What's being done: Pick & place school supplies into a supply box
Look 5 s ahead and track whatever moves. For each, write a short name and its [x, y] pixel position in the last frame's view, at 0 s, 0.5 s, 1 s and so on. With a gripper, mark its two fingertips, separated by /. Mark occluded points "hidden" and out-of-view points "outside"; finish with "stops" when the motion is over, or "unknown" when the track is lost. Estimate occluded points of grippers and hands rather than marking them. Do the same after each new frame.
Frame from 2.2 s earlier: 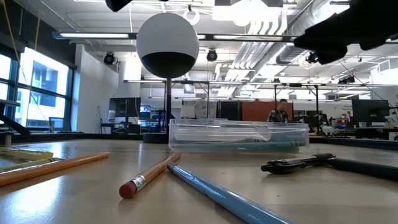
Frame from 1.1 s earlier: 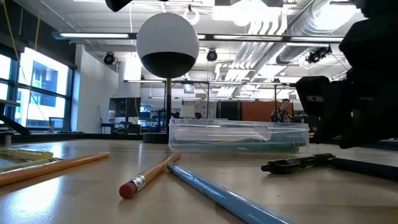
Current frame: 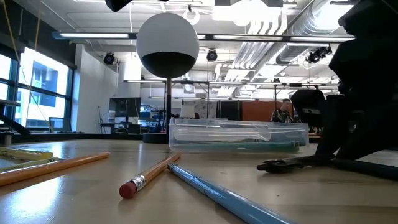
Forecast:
black click pen: [296, 163] [288, 153] [278, 111] [282, 43] [275, 93] [242, 109] [235, 133] [233, 139] stops
robot's left gripper: outside outside outside outside outside outside outside outside outside [195, 19]/[205, 4] [192, 41]/[204, 31]
robot's right gripper: [335, 163]/[322, 159] [334, 155]/[332, 155] [330, 128]/[328, 128] [328, 44]/[326, 44] [298, 96]/[297, 96] [272, 101]/[271, 101] [259, 125]/[256, 123] [262, 116]/[257, 113] [274, 30]/[267, 34] [289, 15]/[280, 21] [291, 22]/[282, 27]

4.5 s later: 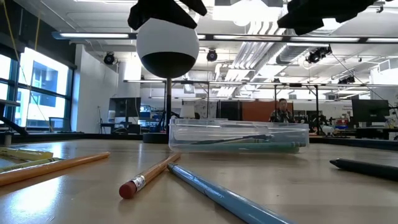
robot's left gripper: [195, 19]/[205, 4] [192, 41]/[204, 31] [193, 54]/[201, 43] [155, 58]/[148, 40] [93, 31]/[73, 14] [70, 10]/outside [55, 86]/[31, 75] [45, 92]/[10, 82] [50, 123]/[13, 120] [47, 160]/[11, 163] [51, 160]/[16, 163]
robot's right gripper: [289, 15]/[280, 21] [291, 22]/[282, 27] [293, 26]/[284, 31] [293, 28]/[284, 32] [293, 29]/[284, 33] [294, 29]/[284, 33] [293, 29]/[284, 33] [288, 31]/[280, 35] stops

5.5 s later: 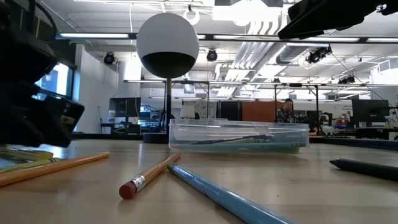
yellow utility knife: [21, 154] [24, 154] [23, 154] [23, 154] [22, 154] [23, 155] [25, 157] [40, 157] [67, 141] [110, 120] [163, 119]
robot's left gripper: [67, 139]/[35, 136] [67, 152]/[35, 152] [67, 151]/[36, 152] [71, 149]/[39, 148] [65, 172]/[32, 179] [65, 183]/[36, 188] [67, 185]/[47, 189] [71, 181]/[61, 183] [118, 140]/[116, 143] [191, 69]/[195, 67] [259, 99]/[265, 97]
robot's right gripper: [290, 30]/[281, 33] [289, 29]/[281, 33] [288, 26]/[280, 30] [287, 25]/[279, 29] [287, 23]/[279, 28] [287, 23]/[279, 27] [287, 23]/[279, 27] [286, 22]/[278, 26] [286, 22]/[279, 27] [286, 22]/[279, 27] [294, 37]/[286, 41]

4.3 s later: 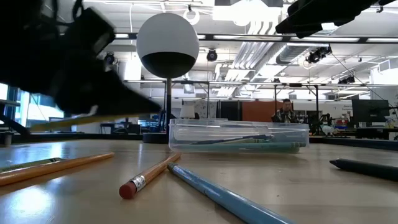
yellow utility knife: [89, 121] [142, 119] [195, 118] [237, 116] [239, 116] [241, 116] [243, 127] [244, 139] stops
robot's left gripper: [156, 107]/[157, 107] [248, 63]/[253, 60] [277, 120]/[283, 118] [279, 118]/[285, 116] [279, 116]/[286, 114] [280, 115]/[287, 112] [280, 115]/[286, 113] [274, 115]/[289, 112] [278, 53]/[290, 43] outside outside
robot's right gripper: [286, 22]/[279, 27] [287, 24]/[279, 29] [307, 59]/[299, 61] [329, 62]/[315, 66] [331, 61]/[315, 66] [330, 60]/[315, 66] [330, 60]/[315, 66] [329, 61]/[315, 66] [349, 61]/[329, 68] outside outside

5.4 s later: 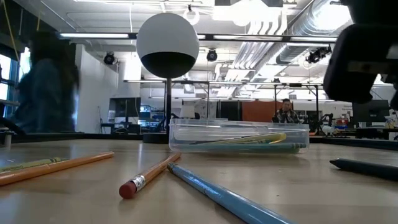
black stylus pen: [368, 169] [368, 169] [368, 169] [368, 169] [368, 169] [368, 169] [370, 168] [374, 168] [383, 167] stops

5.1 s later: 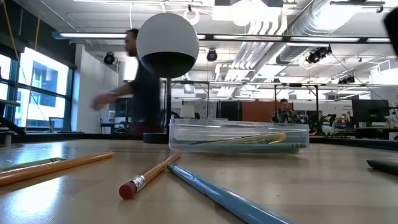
pink pen: hidden hidden hidden hidden hidden [333, 44] [296, 71] [235, 115] [230, 138] stops
robot's right gripper: outside outside outside outside outside outside [238, 75]/[236, 74] [225, 107]/[223, 105] [224, 79]/[222, 77] [288, 16]/[276, 21] [307, 12]/[292, 17]

